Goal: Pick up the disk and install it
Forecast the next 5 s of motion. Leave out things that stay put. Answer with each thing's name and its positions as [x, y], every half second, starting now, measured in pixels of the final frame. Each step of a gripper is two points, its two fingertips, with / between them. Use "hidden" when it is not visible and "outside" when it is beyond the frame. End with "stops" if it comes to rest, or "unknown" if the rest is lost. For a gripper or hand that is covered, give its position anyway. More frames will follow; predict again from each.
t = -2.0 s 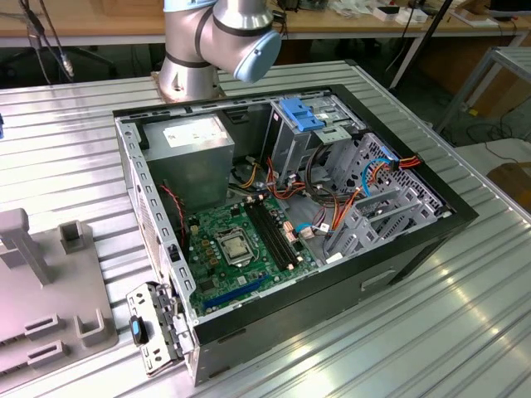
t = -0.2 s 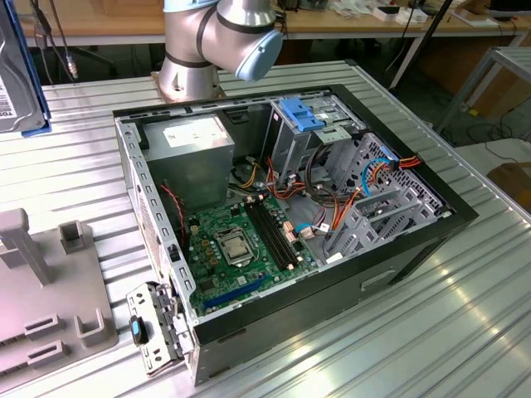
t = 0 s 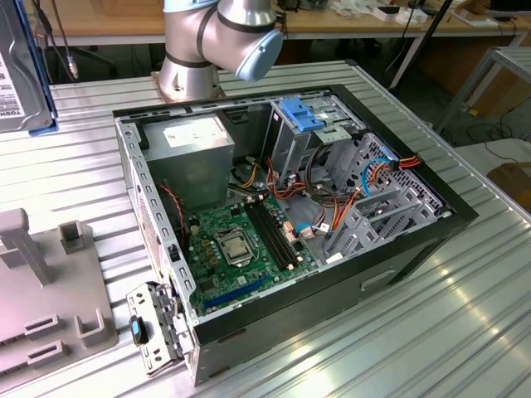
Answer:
hard disk in blue caddy: [3, 63] [10, 61] [30, 59] [55, 57] [90, 56] [125, 54] [157, 52] [183, 51] [200, 50] [205, 55] [212, 61]
gripper: outside outside outside [8, 1]/[10, 16] [50, 2]/[54, 15] [88, 3]/[94, 16] [129, 4]/[136, 17] [159, 5]/[168, 17] [176, 6]/[185, 18] [182, 10]/[191, 23] [189, 18]/[198, 30]

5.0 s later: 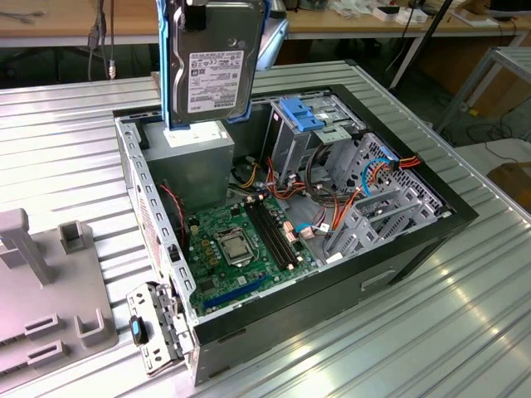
hard disk in blue caddy: [212, 61] [219, 65] [228, 70] [238, 74] [248, 78] [258, 83] [265, 88] [265, 88] [265, 88] [265, 88] [271, 91]
gripper: [189, 18]/[198, 30] [195, 24]/[205, 37] [212, 26]/[222, 39] [225, 31]/[235, 43] [234, 39]/[244, 52] [242, 45]/[253, 59] [246, 49]/[257, 63] stops

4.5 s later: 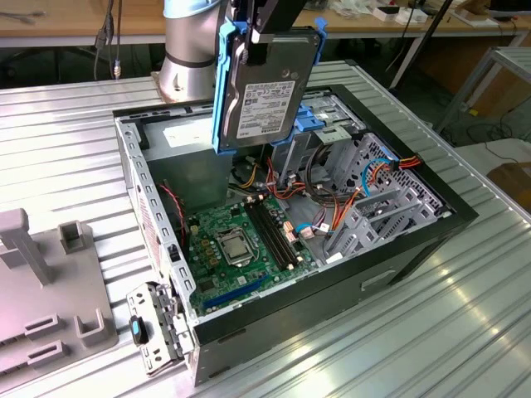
hard disk in blue caddy: [265, 88] [271, 91] [277, 93] [284, 96] [287, 99] [296, 110] [306, 122] [314, 132] [329, 134] [339, 134] [349, 138]
gripper: [247, 49]/[257, 63] [248, 49]/[259, 63] [259, 49]/[271, 63] [267, 56]/[279, 70] [271, 63]/[284, 76] [280, 73]/[294, 88] [293, 87]/[307, 103] [301, 94]/[316, 110] [320, 95]/[336, 111] [329, 94]/[345, 110] [339, 102]/[355, 119]

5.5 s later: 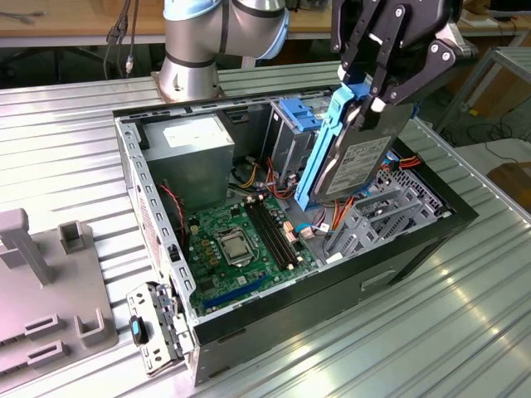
hard disk in blue caddy: [359, 145] [367, 144] [371, 146] [377, 151] [385, 151] [394, 149] [402, 148] [408, 150] [412, 153] [415, 153] [417, 155]
gripper: [350, 107]/[368, 123] [360, 106]/[377, 122] [363, 109]/[381, 125] [369, 114]/[387, 130] [378, 113]/[396, 129] [392, 112]/[409, 127] [400, 112]/[417, 127] [406, 114]/[424, 129] [410, 117]/[428, 132] [415, 118]/[432, 132] [416, 119]/[433, 134]

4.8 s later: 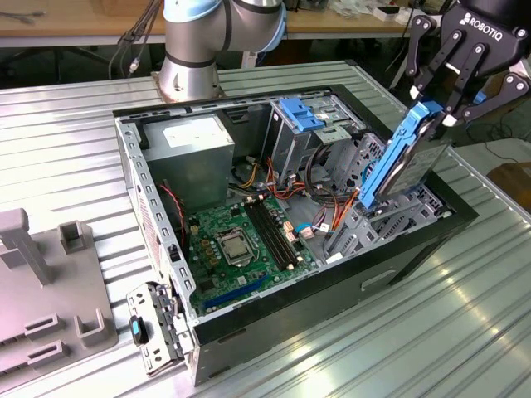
hard disk in blue caddy: [417, 153] [416, 157] [415, 160] [415, 162] [414, 163] [414, 164] [413, 165] stops
gripper: [416, 119]/[433, 133] [415, 123]/[431, 137] [414, 125]/[430, 140] [415, 127]/[431, 142] [414, 128]/[431, 143] [413, 130]/[429, 144] [413, 131]/[429, 146] stops

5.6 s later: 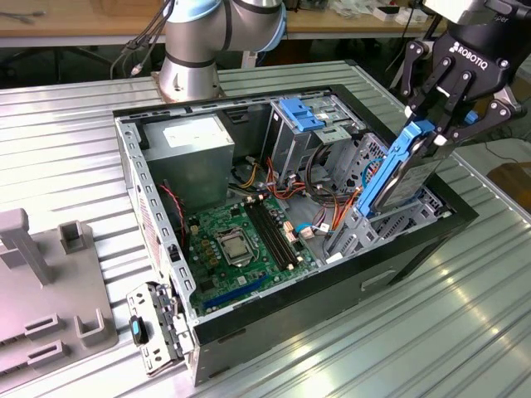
hard disk in blue caddy: [411, 169] [410, 170] [409, 172] [408, 174] [406, 176] [405, 178] [404, 180] [402, 182] [400, 185] [399, 187] [397, 189]
gripper: [411, 136]/[426, 150] [410, 136]/[426, 151] [409, 138]/[424, 153] [407, 141]/[422, 155] [406, 143]/[421, 157] [404, 146]/[419, 160] [402, 148]/[417, 163] [400, 152]/[415, 166] [399, 155]/[413, 169] [397, 157]/[411, 172] [395, 160]/[409, 175]

